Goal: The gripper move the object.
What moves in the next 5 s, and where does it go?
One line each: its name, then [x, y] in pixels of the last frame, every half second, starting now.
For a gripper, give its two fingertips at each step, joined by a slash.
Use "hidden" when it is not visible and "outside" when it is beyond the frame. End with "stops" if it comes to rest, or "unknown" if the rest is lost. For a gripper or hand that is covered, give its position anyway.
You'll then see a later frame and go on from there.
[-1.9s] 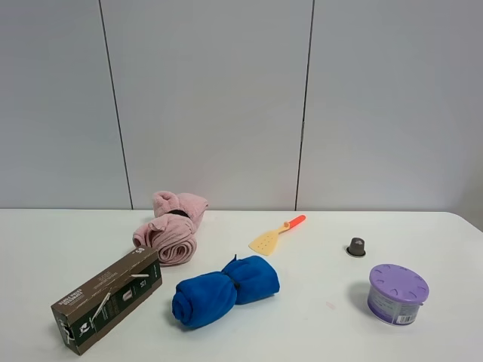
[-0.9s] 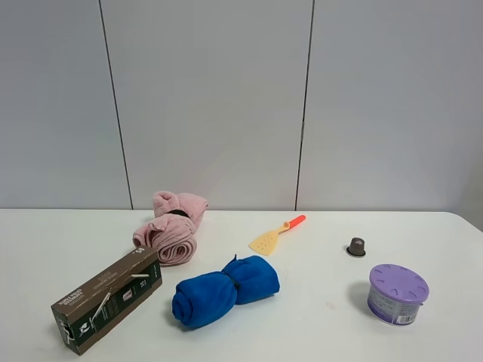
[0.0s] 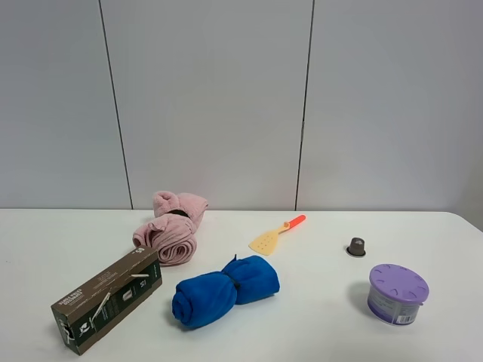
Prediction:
black robot gripper: outside outside [150, 197]/[146, 189] [132, 227]/[120, 184] [129, 273]/[99, 217] [117, 295]/[87, 237] [109, 310]/[85, 252] [107, 319]/[88, 262] [112, 320]/[95, 263] [113, 323]/[95, 270] [110, 322]/[98, 287]

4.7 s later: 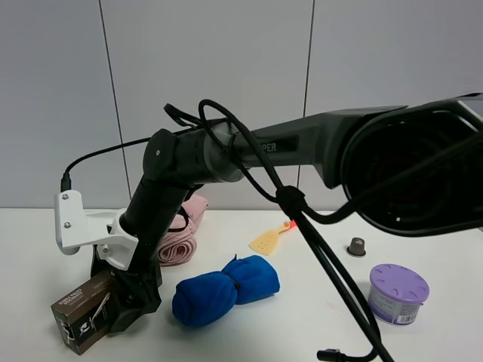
long brown coffee capsule box: [107, 300] [106, 297] [57, 179] hidden hidden [337, 18] [353, 172] [344, 241] [338, 262] [333, 281] [333, 281]
black robot gripper: [114, 333]/[96, 283] [107, 314]/[100, 291] [53, 192]/[57, 171] outside outside outside [334, 186]/[365, 183] [327, 240]/[355, 239] [317, 259]/[352, 258] [306, 271]/[351, 269] [306, 192]/[358, 195]

